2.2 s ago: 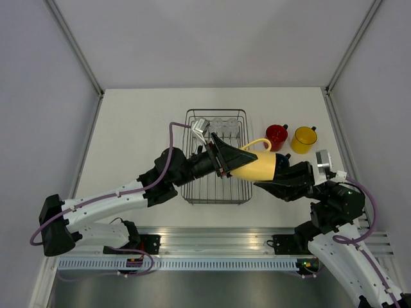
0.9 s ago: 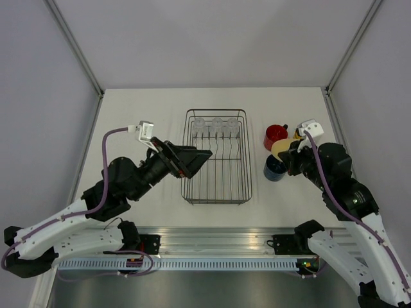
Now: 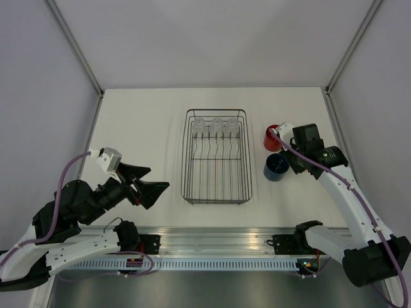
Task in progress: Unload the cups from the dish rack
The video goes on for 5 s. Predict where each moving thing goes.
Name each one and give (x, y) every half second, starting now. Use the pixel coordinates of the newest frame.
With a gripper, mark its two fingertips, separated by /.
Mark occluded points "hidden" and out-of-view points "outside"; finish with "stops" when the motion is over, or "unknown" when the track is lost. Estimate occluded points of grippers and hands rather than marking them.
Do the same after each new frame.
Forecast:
robot's left gripper: (152, 169)/(169, 182) (152, 174)/(169, 189) (145, 176)/(161, 191) (145, 176)/(161, 191) (144, 176)/(160, 191) (147, 172)/(166, 185) (137, 160)/(162, 163) (121, 161)/(146, 158) stops
robot's right gripper: (295, 164)/(295, 164) (297, 171)/(297, 171) (297, 168)/(297, 168) (296, 166)/(298, 164) (298, 165)/(302, 163) (291, 146)/(311, 137) (294, 113)/(316, 115) (251, 108)/(272, 111) (228, 115)/(248, 114) (226, 120)/(243, 119) (227, 126)/(240, 125)

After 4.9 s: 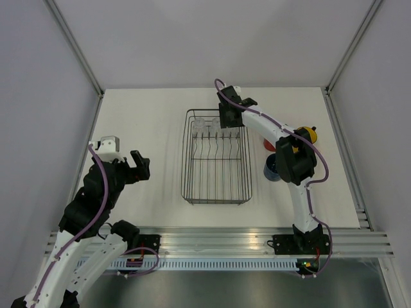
clear glass cup: (232, 126) (232, 126) (233, 123) (227, 122) (209, 127) (188, 144) (180, 151) (174, 146) (161, 133) hidden (159, 134)
robot's left gripper: (124, 161)/(148, 159) (124, 161)/(148, 159) (125, 162)/(149, 160) (133, 161)/(156, 160) (165, 156)/(181, 160) (181, 153)/(186, 164) (181, 158)/(181, 158) (176, 151)/(176, 151) (165, 134)/(165, 134) (165, 131)/(165, 131) (165, 135)/(165, 135)
robot's right gripper: (227, 126)/(241, 124) (229, 125)/(240, 124) (229, 121)/(241, 120) (226, 111)/(238, 110) (204, 127)/(214, 124) (190, 145)/(194, 139) (184, 155)/(185, 148) (188, 154)/(196, 142) (215, 147)/(234, 138) (226, 155)/(246, 144) (227, 164)/(246, 153)

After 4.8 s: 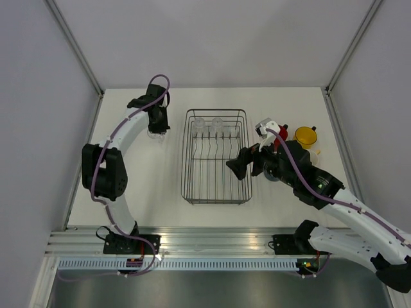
clear glass cup: (157, 132) (161, 137) stops
clear glass cup: (217, 125) (217, 125) (217, 125) (217, 125) hidden (217, 125) (217, 125) (219, 121) (208, 126) (196, 137) (184, 146)
robot's left gripper: (164, 133)/(164, 133) (168, 137)/(168, 137) (164, 138)/(174, 137) (144, 123)/(166, 119) (131, 150)/(154, 147) (134, 159)/(156, 158) (135, 158)/(157, 157) (136, 158)/(158, 158) (149, 157)/(168, 159) (172, 150)/(181, 159) (179, 146)/(179, 156)
robot's right gripper: (227, 162)/(246, 151) (227, 166)/(246, 154) (226, 165)/(245, 154) (218, 146)/(241, 143) (209, 127)/(229, 125) (214, 121)/(230, 119) (215, 124)/(227, 123) (217, 119)/(229, 117) (206, 118)/(217, 116) (197, 135)/(203, 131) (186, 146)/(188, 140)

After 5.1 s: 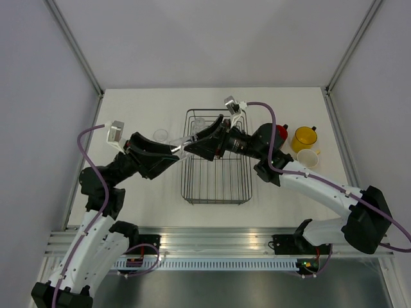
clear glass cup: (182, 147) (182, 148) (175, 141) (151, 135) (137, 132) (134, 132) (136, 135) stops
robot's left gripper: (179, 147)/(178, 155) (179, 151)/(179, 151) (174, 145)/(174, 145) (151, 131)/(151, 131) (140, 129)/(140, 129) (141, 133)/(141, 133) (141, 134)/(141, 134) (144, 134)/(144, 134) (141, 135)/(150, 132) (120, 116)/(142, 106) (117, 131)/(140, 126)
robot's right gripper: (185, 147)/(187, 139) (183, 151)/(185, 142) (192, 146)/(204, 134) (216, 143)/(236, 133) (225, 151)/(246, 141) (225, 153)/(246, 142) (225, 154)/(246, 142) (225, 154)/(246, 143) (224, 155)/(245, 143) (212, 146)/(234, 139) (194, 126)/(215, 123)

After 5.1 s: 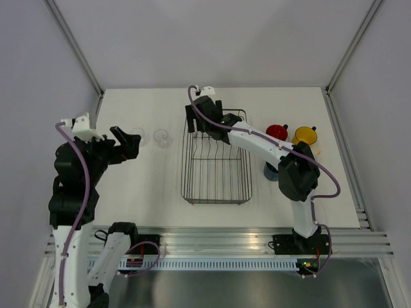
clear glass cup: (200, 125) (200, 125) (200, 125) (201, 124) (203, 120) (187, 134) (178, 134) (177, 139) (157, 125) (133, 120) (112, 124)
robot's left gripper: (116, 140)/(139, 135) (119, 148)/(141, 143) (120, 149)/(143, 145) (122, 149)/(144, 145) (157, 142)/(170, 145) (171, 139)/(174, 146) (182, 139)/(181, 143) (178, 141)/(178, 141) (162, 119)/(162, 119) (129, 116)/(129, 116) (118, 122)/(118, 122)
robot's right gripper: (194, 123)/(213, 120) (192, 121)/(208, 117) (196, 124)/(206, 121) (199, 118)/(210, 115) (197, 113)/(209, 109) (186, 129)/(191, 124) (179, 131)/(182, 125) (179, 138)/(183, 128) (207, 121)/(222, 113) (224, 134)/(244, 127) (226, 142)/(246, 134)

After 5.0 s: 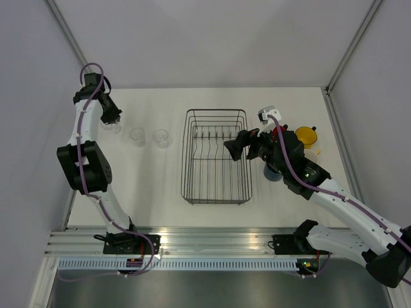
clear glass cup: (112, 124) (113, 130) (116, 135) stops
robot's left gripper: (118, 122)/(118, 122) (122, 131)/(122, 131) (121, 134)/(123, 134) (123, 136)/(124, 136) (122, 138)/(126, 135) (107, 123)/(125, 112) (109, 129)/(133, 122) (102, 161)/(128, 159) (103, 177)/(130, 180) stops
robot's right gripper: (226, 142)/(246, 135) (226, 144)/(246, 136) (226, 145)/(246, 137) (226, 145)/(246, 137) (226, 145)/(246, 137) (232, 144)/(253, 137) (267, 135)/(294, 133) (299, 150)/(329, 150) (311, 162)/(341, 162) stops

